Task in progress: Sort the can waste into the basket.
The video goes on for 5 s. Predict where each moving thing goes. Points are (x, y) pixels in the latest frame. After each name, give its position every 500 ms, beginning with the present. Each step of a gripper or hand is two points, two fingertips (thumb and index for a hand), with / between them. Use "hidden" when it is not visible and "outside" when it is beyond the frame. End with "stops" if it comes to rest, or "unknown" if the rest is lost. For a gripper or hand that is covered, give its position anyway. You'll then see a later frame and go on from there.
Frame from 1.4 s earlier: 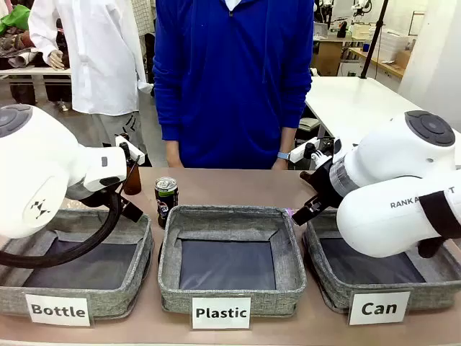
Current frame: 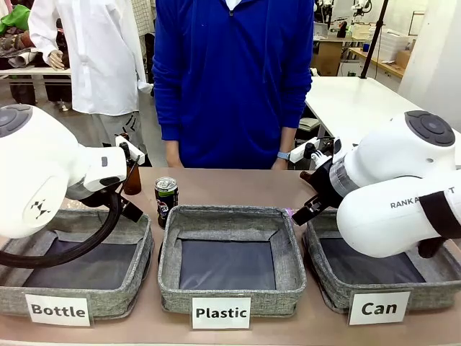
brown glass bottle: (129, 167) (129, 167) (129, 167) (129, 167) (129, 167) (129, 167) (130, 167) (174, 151) (150, 170) (106, 198) (82, 244)
hand on the left: (183, 170)/(178, 180) (183, 170)/(178, 180) (182, 170)/(177, 180) (183, 167)/(178, 176) (185, 148)/(180, 157) (159, 118)/(140, 121) (143, 160)/(122, 167) (185, 145)/(184, 160) (157, 159)/(163, 179) (109, 184)/(118, 209) (101, 235)/(65, 252)
robot's left gripper: (138, 219)/(112, 202) (138, 217)/(112, 201) (115, 188)/(87, 184) outside outside outside outside outside outside outside outside
robot's right gripper: (321, 200)/(297, 217) (321, 199)/(297, 216) (354, 184)/(326, 187) outside outside outside outside outside (454, 180)/(439, 191) (447, 182)/(436, 193) (432, 184)/(426, 196)

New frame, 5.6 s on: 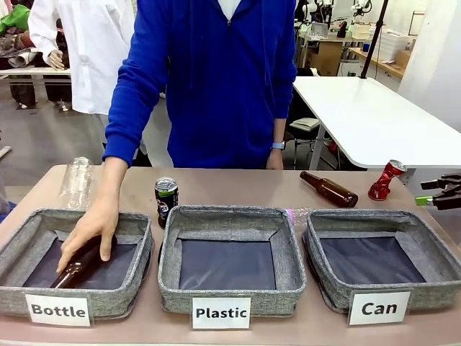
brown glass bottle: (330, 190) (330, 190) (330, 190) (330, 190) (330, 190) (330, 190) (330, 190) (330, 190) (330, 190) (330, 190) (317, 176)
crushed red can: (386, 180) (386, 180) (386, 180) (386, 180) (386, 180) (386, 180) (386, 180) (386, 180) (389, 179) (404, 173) (442, 158)
hand on the left: (105, 259)/(58, 270) (128, 159)/(117, 158) (179, 168)/(172, 174) (195, 172)/(189, 182) (176, 172)/(171, 181) (176, 174)/(170, 184) (179, 172)/(173, 182) (182, 171)/(177, 181) (189, 170)/(182, 180) stops
hand on the right: (267, 170)/(272, 180) (275, 173)/(279, 183) (283, 174)/(287, 184) (271, 172)/(275, 182) (265, 170)/(270, 180) (264, 173)/(269, 183) (266, 171)/(272, 180) (268, 168)/(274, 177) (269, 159)/(273, 167) (313, 189)/(340, 192) (312, 176)/(338, 190)
robot's right gripper: (421, 188)/(416, 200) (418, 189)/(413, 201) (407, 192)/(404, 204) (397, 190)/(395, 203) (396, 188)/(392, 199) (400, 178)/(392, 187) (395, 177)/(387, 184) (387, 173)/(381, 180) (380, 171)/(379, 172) (385, 165)/(384, 166) (435, 144)/(435, 144)

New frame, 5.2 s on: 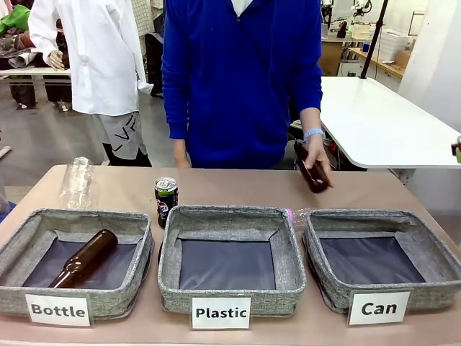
brown glass bottle: (311, 169) (269, 145) (236, 131) (203, 143) (117, 203) (115, 234) (112, 258) stops
crushed red can: (460, 151) (429, 189) (410, 212) (405, 220) (385, 255) (382, 254) (378, 253) stops
large clear plastic bottle: (77, 188) (77, 188) (77, 188) (77, 188) (77, 188) (77, 188) (77, 188) (77, 188) (77, 188) (77, 188) (88, 184)
hand on the left: (190, 170)/(184, 180) (213, 147)/(215, 162) (228, 128)/(228, 148) (215, 131)/(197, 153) (135, 194)/(99, 206) (137, 207)/(106, 226) (143, 204)/(123, 224) (164, 154)/(171, 161) (184, 170)/(179, 181) (181, 172)/(176, 182) (183, 168)/(178, 181)
hand on the right: (308, 167)/(331, 186) (272, 142)/(273, 160) (249, 131)/(238, 146) (254, 143)/(245, 152) (282, 168)/(287, 174) (280, 168)/(285, 174) (277, 169)/(282, 175) (268, 171)/(273, 181) (265, 171)/(270, 181) (269, 172)/(274, 183) (272, 173)/(276, 183)
robot's right gripper: (445, 167)/(445, 167) (407, 217)/(407, 217) (381, 226)/(385, 230) (380, 223)/(389, 233) (383, 211)/(403, 231) (392, 199)/(414, 219) (410, 166)/(444, 169) (404, 175)/(432, 160) (402, 176)/(431, 161) (383, 197)/(395, 172) (385, 200)/(398, 172)

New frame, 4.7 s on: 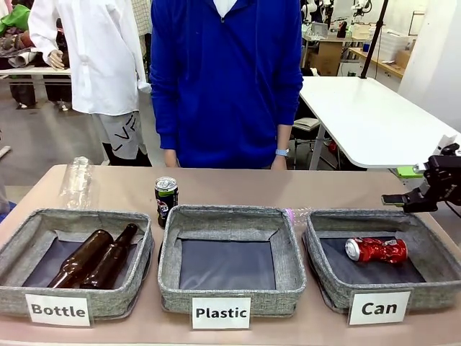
large clear plastic bottle: (77, 188) (95, 181) (114, 173) (132, 166) (150, 158) (168, 151) (186, 144) (203, 148) (211, 196) (215, 232) (227, 262)
hand on the left: (180, 173)/(174, 183) (184, 165)/(180, 179) (189, 157)/(186, 175) (193, 149)/(191, 170) (197, 140)/(197, 166) (201, 132)/(203, 162) (205, 124)/(209, 158) (207, 128)/(215, 162) (203, 181)/(223, 201) (208, 211)/(221, 228) (216, 195)/(226, 217)
hand on the right: (271, 173)/(275, 183) (273, 173)/(277, 183) (274, 174)/(279, 184) (276, 174)/(281, 184) (278, 174)/(282, 184) (280, 175)/(284, 184) stops
robot's left gripper: outside outside outside outside (10, 200)/(10, 224) (10, 200)/(10, 224) (15, 190)/(15, 212) outside outside (116, 166)/(97, 179) (82, 152)/(64, 167)

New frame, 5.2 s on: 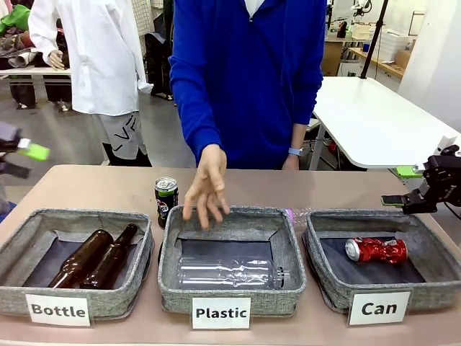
small plastic bottle with blue cap: (302, 218) (302, 218) (302, 218) (302, 218) (302, 218) (302, 218) (302, 218) (302, 218) (293, 214) (273, 196) (259, 177)
hand on the left: (220, 189)/(228, 213) (237, 149)/(237, 163) (184, 171)/(179, 182) outside outside outside outside outside outside outside outside
hand on the right: (282, 173)/(287, 183) (274, 172)/(279, 182) (265, 172)/(270, 182) (265, 171)/(270, 181) (267, 172)/(271, 182) (267, 169)/(271, 179) (266, 161)/(268, 171) (266, 165)/(272, 176) (268, 198)/(285, 211) (268, 193)/(274, 203) (272, 181)/(259, 190)
robot's left gripper: (38, 158)/(24, 174) (15, 149)/outside (109, 168)/(91, 159) (128, 177)/(112, 167) (137, 174)/(128, 163) (135, 189)/(142, 169) (144, 199)/(149, 177) (151, 205)/(157, 185) (157, 209)/(165, 189) (163, 215)/(172, 196) (171, 215)/(178, 202)

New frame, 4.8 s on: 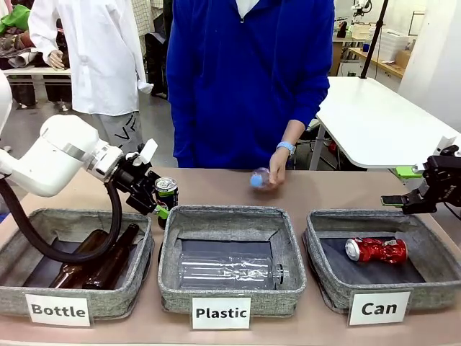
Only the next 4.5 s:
black and green soda can: (167, 203) (162, 195) (148, 196) (128, 203) (128, 196) (134, 187) (213, 168) (311, 183) (356, 214) (367, 226)
small plastic bottle with blue cap: (262, 180) (254, 174) (250, 196) (249, 235) (252, 245) (262, 248) stops
hand on the right: (273, 182)/(261, 190) (270, 179)/(256, 190) (268, 180)/(251, 194) (268, 183)/(247, 201) (269, 173)/(249, 182) (272, 171)/(271, 180) (271, 171)/(276, 181) outside outside outside
robot's left gripper: (174, 211)/(176, 207) (176, 207)/(176, 206) (158, 181)/(158, 180) (133, 215)/(136, 213) (149, 206)/(151, 204) (152, 200)/(153, 198) (216, 172)/(217, 170) (345, 190)/(346, 187) (376, 245)/(377, 242) (372, 244)/(379, 221)
robot's right gripper: (384, 200)/(397, 172) (384, 200)/(397, 172) (384, 200)/(397, 172) (384, 200)/(397, 172) (384, 200)/(397, 172) (384, 200)/(397, 172) (436, 200)/(446, 174) outside outside outside

